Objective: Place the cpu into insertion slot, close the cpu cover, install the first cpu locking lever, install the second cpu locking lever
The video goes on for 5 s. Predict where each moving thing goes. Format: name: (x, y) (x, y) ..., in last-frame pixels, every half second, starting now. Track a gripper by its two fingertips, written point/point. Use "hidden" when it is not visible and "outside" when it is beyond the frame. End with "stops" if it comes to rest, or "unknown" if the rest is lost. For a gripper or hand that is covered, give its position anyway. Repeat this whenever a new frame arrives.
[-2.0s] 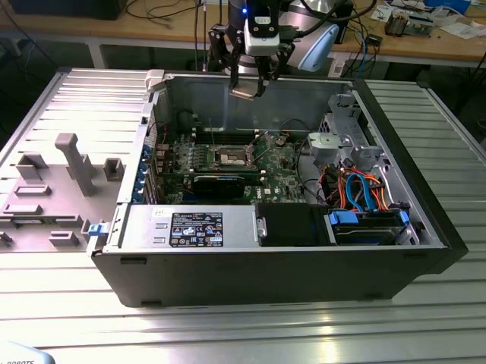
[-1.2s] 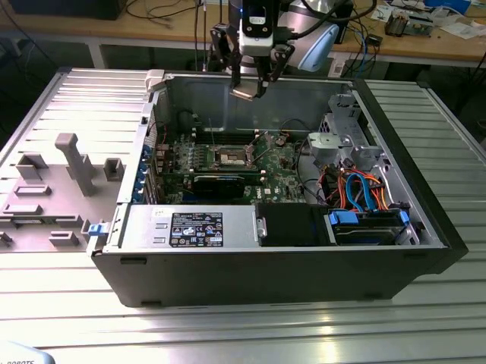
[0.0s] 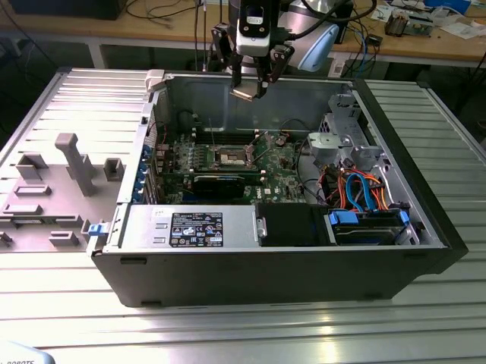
gripper: (259, 96)/(238, 87) (259, 96)/(238, 87) (257, 96)/(237, 88) (256, 97)/(236, 88) (254, 99)/(235, 89) (254, 101)/(237, 89) (254, 102)/(238, 90) (254, 104)/(239, 91) stops

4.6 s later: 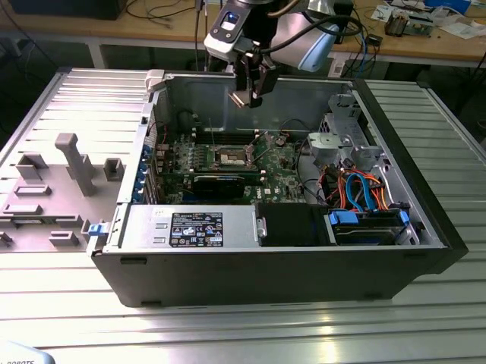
square silver CPU: (245, 97) (246, 98) (246, 99) (246, 101) (246, 105) (246, 108) (246, 111) stops
gripper: (253, 106)/(242, 92) (253, 106)/(242, 92) (253, 107)/(243, 93) (252, 109)/(245, 95) (250, 112)/(245, 98) (248, 117)/(246, 103) (247, 120)/(246, 105) stops

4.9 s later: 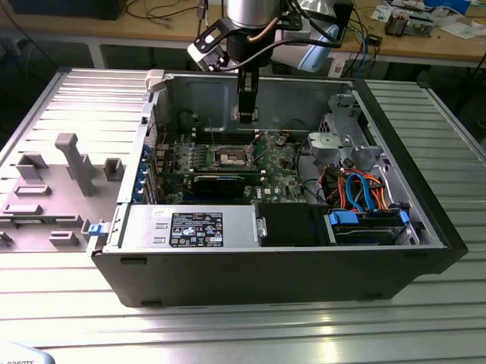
square silver CPU: (245, 114) (244, 117) (243, 120) (242, 124) (240, 127) (239, 131) (237, 135) (236, 136) (235, 138) (235, 140) (234, 144)
gripper: (245, 122)/(246, 107) (244, 125)/(244, 110) (242, 128)/(242, 114) (242, 133)/(241, 118) (240, 137)/(239, 122) (238, 139)/(238, 125) (237, 142)/(236, 128) (236, 145)/(235, 130) (236, 148)/(234, 134) stops

